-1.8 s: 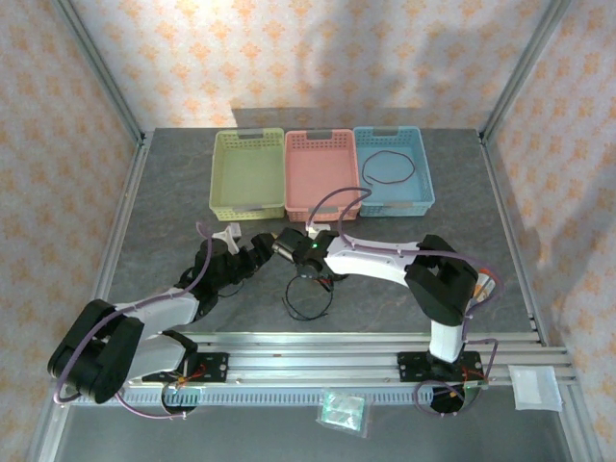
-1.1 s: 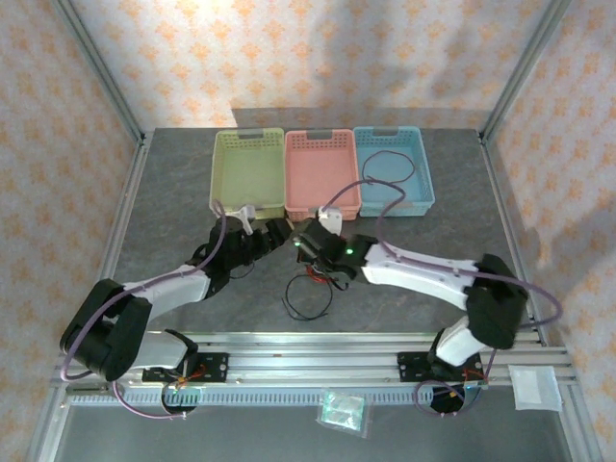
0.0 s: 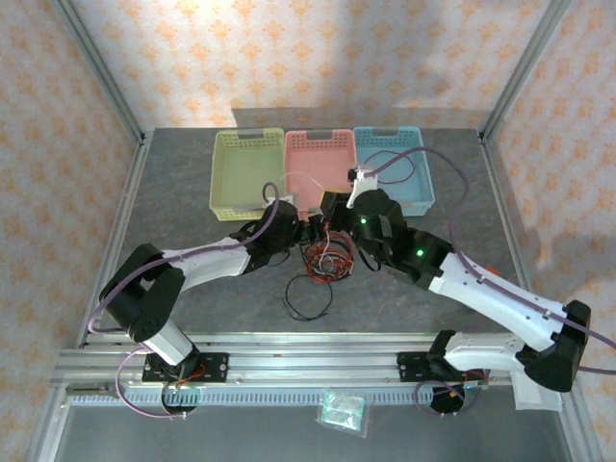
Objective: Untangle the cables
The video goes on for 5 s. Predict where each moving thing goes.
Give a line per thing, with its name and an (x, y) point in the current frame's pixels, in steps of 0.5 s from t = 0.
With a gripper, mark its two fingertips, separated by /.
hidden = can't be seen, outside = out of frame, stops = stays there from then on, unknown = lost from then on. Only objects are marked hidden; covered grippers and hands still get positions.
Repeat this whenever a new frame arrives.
thin white cable: (312, 204) (318, 174) (324, 144) (325, 122) (309, 137) (314, 167) (317, 173) stops
robot's left gripper: (298, 231)/(325, 224) (294, 231)/(322, 227) (278, 230)/(309, 225) (249, 209)/(280, 200) (260, 215)/(290, 207) (271, 212)/(301, 205) (274, 209)/(304, 202) (277, 230)/(308, 231) (275, 275)/(301, 279) (276, 294)/(290, 297) (277, 295)/(284, 296)
robot's right gripper: (326, 192)/(326, 192) (335, 157)/(335, 157) (332, 136)/(332, 136) (332, 105)/(332, 105) (313, 132)/(313, 132) (320, 162)/(320, 162) (316, 162)/(331, 164) (327, 194)/(344, 194) (331, 245)/(346, 244) (331, 244)/(345, 244) (325, 241)/(342, 241)

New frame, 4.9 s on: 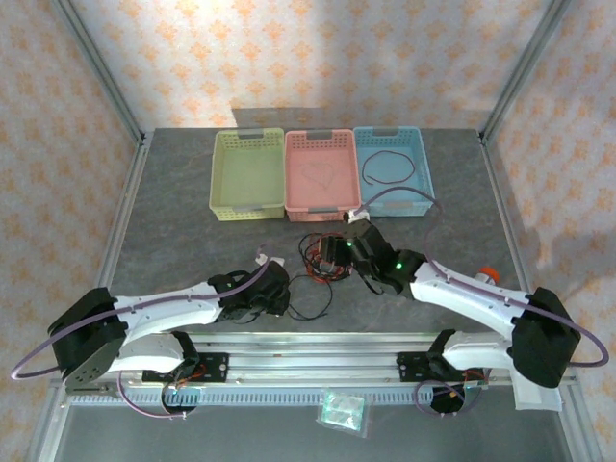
thin black cable: (308, 297) (305, 294) (303, 288) (299, 273) (296, 258) (299, 236) (327, 183) (332, 174) (336, 170) (294, 157) (259, 148)
robot's left gripper: (277, 296)/(285, 297) (283, 288)/(283, 288) (282, 241)/(282, 241) (275, 216)/(275, 216) (274, 203)/(275, 203) (266, 186)/(281, 184) (262, 179)/(284, 180) (283, 186)/(309, 192) (301, 196)/(312, 198) (282, 178)/(282, 178) (244, 132)/(244, 132)
robot's right gripper: (325, 242)/(342, 242) (323, 233)/(354, 232) (322, 226)/(354, 218) (298, 249)/(322, 223) (283, 235)/(293, 222) (296, 214)/(297, 214) (329, 166)/(329, 166) (328, 154)/(328, 153) (334, 154)/(334, 153) (317, 162)/(331, 153) (315, 170)/(351, 158)

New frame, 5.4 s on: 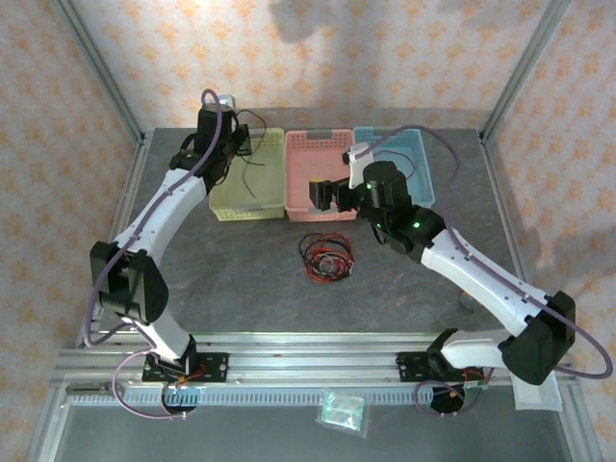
thin black cable: (251, 153) (257, 172) (256, 175) stops
thin white cable: (331, 263) (331, 263) (331, 263) (331, 263) (331, 263) (331, 263) (331, 263) (331, 263) (334, 262) (338, 257) (340, 242)
robot's left gripper: (236, 131)/(236, 131) (243, 158)/(243, 158) (229, 167)/(248, 164) (247, 172)/(272, 170) (277, 220)/(302, 221) (303, 251)/(327, 252) (304, 257)/(328, 259) (309, 255)/(333, 257) (310, 254)/(338, 255) (308, 256)/(335, 256) (297, 260)/(324, 258)
robot's right gripper: (315, 181)/(350, 171) (320, 203)/(354, 196) (327, 204)/(362, 202) (341, 217)/(367, 218) (352, 258)/(370, 261) (349, 258)/(362, 262) (349, 263)/(355, 264) (351, 262)/(351, 262) (350, 255)/(350, 255) (347, 243)/(347, 243) (349, 209)/(349, 209)

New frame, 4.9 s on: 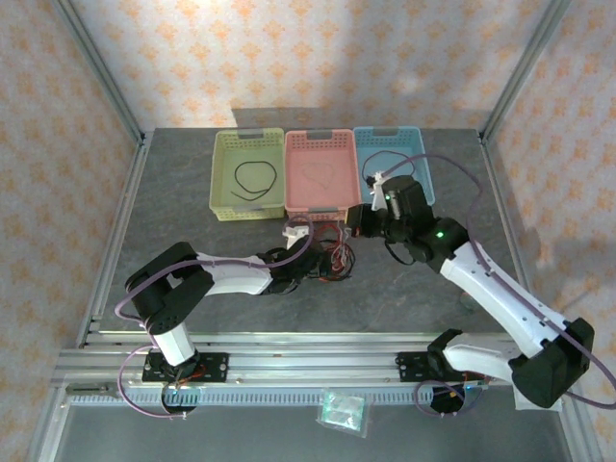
thin white cable: (339, 245) (343, 229) (355, 208) (368, 188) (361, 178) (354, 168) (345, 164) (331, 170) (317, 176) stops
robot's left gripper: (297, 259)/(324, 258) (297, 260)/(324, 258) (297, 260)/(324, 259) (295, 261)/(322, 260) (289, 260)/(318, 258) (270, 234)/(301, 230) (265, 205)/(294, 198) (274, 190)/(298, 180) (267, 189)/(292, 179) (268, 201)/(295, 192) (286, 234)/(313, 231)
robot's right gripper: (348, 215)/(348, 215) (352, 196)/(352, 196) (367, 172)/(367, 172) (386, 157)/(386, 157) (403, 125)/(403, 125) (371, 133)/(371, 133) (353, 126)/(353, 126) (324, 122)/(324, 122) (316, 155)/(328, 157) (322, 167)/(335, 169) (339, 207)/(352, 208)

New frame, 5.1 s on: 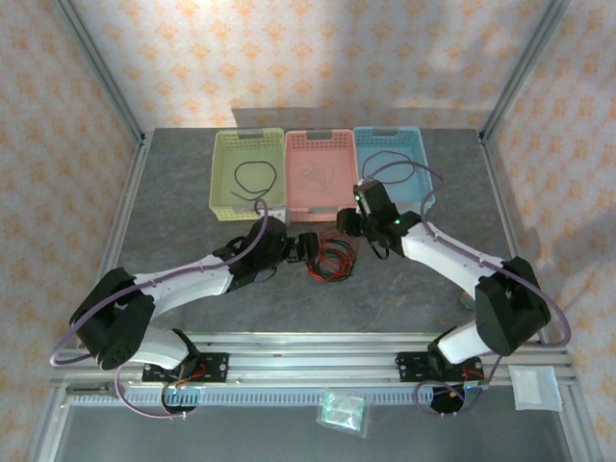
thin red cable: (335, 253) (335, 253) (335, 253) (335, 253) (336, 252) (339, 250) (341, 248) (349, 236) (364, 212) (379, 187) (390, 167)
robot's left gripper: (288, 242)/(314, 240) (307, 252)/(334, 253) (313, 246)/(341, 247) (315, 245)/(343, 246) (314, 244)/(342, 245) (312, 245)/(341, 246) (311, 244)/(341, 245) (308, 248)/(337, 248) (304, 250)/(334, 251) stops
robot's right gripper: (342, 219)/(354, 220) (361, 241)/(369, 245) (359, 240)/(365, 244) (357, 244)/(363, 248) (356, 245)/(360, 248) (359, 245)/(359, 246) (366, 235)/(366, 235) (372, 218)/(372, 218) (383, 183)/(383, 183) (403, 153)/(403, 153) (416, 139)/(416, 139)

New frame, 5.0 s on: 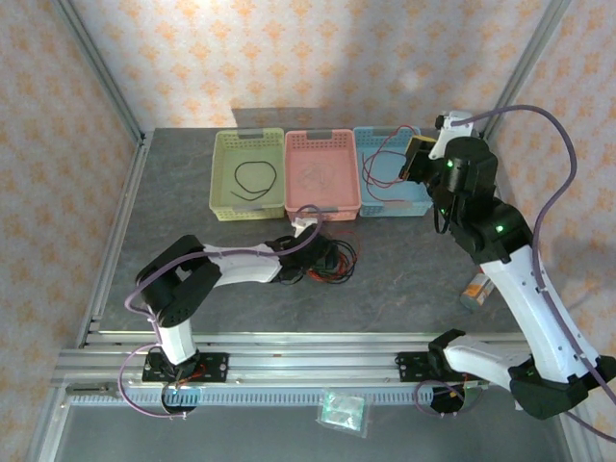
thin red cable: (390, 167) (394, 167) (391, 164) (387, 169) (382, 177) (380, 183) stops
robot's left gripper: (301, 252)/(330, 252) (302, 217)/(334, 217) (313, 178)/(344, 175) (328, 169)/(358, 167) (328, 178)/(359, 177) (321, 195)/(351, 196) (306, 233)/(335, 236) (307, 254)/(334, 252) (307, 251)/(332, 248) stops
robot's right gripper: (416, 139)/(416, 139) (418, 138)/(418, 138) (413, 121)/(413, 121) (400, 132)/(400, 132) (396, 168)/(397, 168) (397, 161)/(418, 166) (378, 190)/(396, 194) (364, 243)/(378, 250) (360, 243)/(371, 252) (357, 246)/(365, 253) (357, 246)/(362, 251)

